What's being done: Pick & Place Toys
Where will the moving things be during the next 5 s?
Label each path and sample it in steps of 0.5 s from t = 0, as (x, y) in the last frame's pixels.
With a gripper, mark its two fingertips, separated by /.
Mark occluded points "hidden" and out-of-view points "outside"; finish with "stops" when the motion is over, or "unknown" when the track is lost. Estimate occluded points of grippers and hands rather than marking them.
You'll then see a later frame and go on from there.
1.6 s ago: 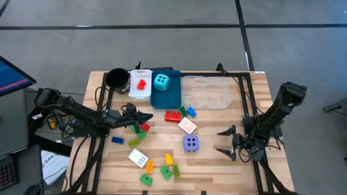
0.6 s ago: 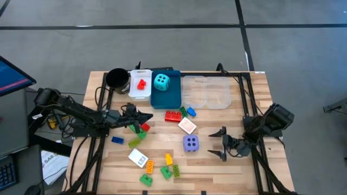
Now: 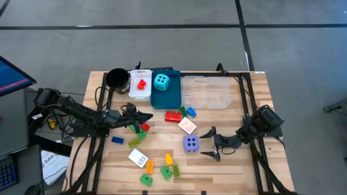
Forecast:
purple die: (191, 143) (189, 142) (188, 140) (187, 140) (185, 139) (184, 139) (181, 141) (179, 145) (176, 148) stops
robot's right gripper: (200, 152)/(199, 138) (195, 149)/(195, 135) (193, 145)/(194, 131) (194, 147)/(193, 134) (191, 145)/(192, 132) (188, 145)/(189, 133) (184, 154)/(183, 140) (184, 158)/(182, 143) (183, 154)/(182, 140) (183, 153)/(182, 139) (185, 151)/(186, 137)

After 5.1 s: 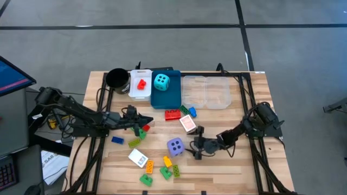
purple die: (176, 147) (175, 147) (175, 148) (174, 148) (173, 149) (171, 151) (169, 149) (167, 145) (163, 141) (168, 113) (171, 97)
robot's left gripper: (153, 119)/(153, 119) (155, 121)/(155, 121) (155, 120)/(155, 120) (155, 120)/(155, 120) (155, 121)/(155, 121) (155, 121)/(155, 121) (155, 121)/(155, 121) (155, 125)/(155, 125) (154, 127)/(154, 127) (154, 132)/(154, 132) (150, 138)/(150, 138)
robot's right gripper: (185, 148)/(187, 134) (184, 146)/(187, 132) (183, 154)/(184, 139) (183, 156)/(183, 141) (180, 156)/(179, 142) (178, 159)/(177, 144) (174, 159)/(174, 143) (171, 154)/(172, 140) (165, 146)/(167, 136) (169, 116)/(175, 107) (167, 94)/(171, 90)

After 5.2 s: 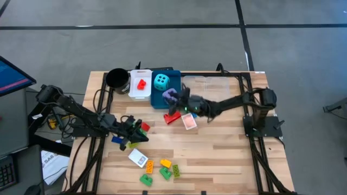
robot's left gripper: (148, 140)/(148, 140) (148, 139)/(148, 139) (154, 125)/(154, 125) (158, 123)/(158, 128) (157, 120)/(158, 127) (162, 119)/(164, 125) (166, 120)/(169, 129) (164, 114)/(169, 124) stops
robot's right gripper: (163, 99)/(167, 95) (177, 133)/(180, 128) (189, 132)/(192, 128) (186, 125)/(189, 121) (183, 121)/(186, 117) (182, 121)/(185, 118) (183, 128)/(185, 124) (185, 134)/(188, 130) stops

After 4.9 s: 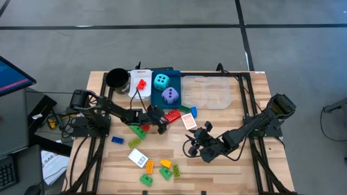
large red brick: (172, 116) (173, 116) (173, 116) (173, 116) (176, 117) (159, 102) (140, 88) (138, 87) (143, 90) (141, 87) (140, 87)
robot's left gripper: (164, 113)/(169, 123) (166, 115)/(171, 124) (166, 115)/(172, 123) (167, 116)/(171, 122) (170, 117)/(173, 124) (159, 101)/(163, 109) (134, 88)/(141, 95) (130, 89)/(138, 94) (135, 89)/(143, 95) (139, 92)/(148, 101) (152, 116)/(152, 127)

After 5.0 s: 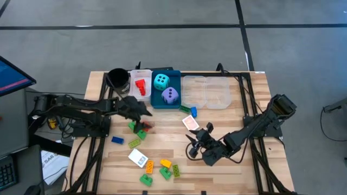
long green brick: (138, 131) (138, 131) (138, 131) (138, 131) (142, 129) (147, 128) (151, 127) stops
small red brick: (145, 127) (145, 127) (145, 127) (145, 127) (147, 123) (148, 119) (150, 115) stops
robot's left gripper: (152, 116)/(152, 127) (140, 125)/(137, 137) (140, 123)/(137, 135) (138, 125)/(135, 135) (138, 126)/(137, 132) (145, 124)/(144, 129) (147, 116)/(147, 117) (147, 121)/(148, 128) (146, 123)/(148, 132) (147, 125)/(149, 134) (149, 126)/(150, 131)

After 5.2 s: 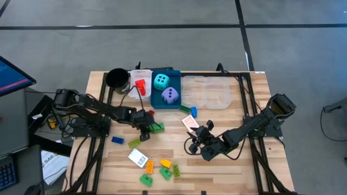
long green brick: (154, 128) (149, 108) (145, 88) (140, 78) hidden hidden (135, 86) stops
robot's left gripper: (150, 126)/(151, 131) (153, 103)/(155, 108) (143, 85)/(147, 89) (134, 79)/(139, 81) (132, 82)/(139, 85) (138, 86)/(147, 91) (152, 107)/(156, 114) (156, 130)/(155, 141) (154, 147)/(150, 159) (160, 149)/(155, 161) (163, 149)/(160, 161)
robot's right gripper: (187, 132)/(190, 128) (186, 132)/(189, 128) (182, 120)/(186, 117) (182, 119)/(185, 115) (182, 119)/(185, 115) (182, 119)/(185, 115) (181, 121)/(184, 117) (177, 144)/(177, 139) (175, 151)/(175, 145) (175, 148)/(176, 143) (175, 148)/(176, 142)

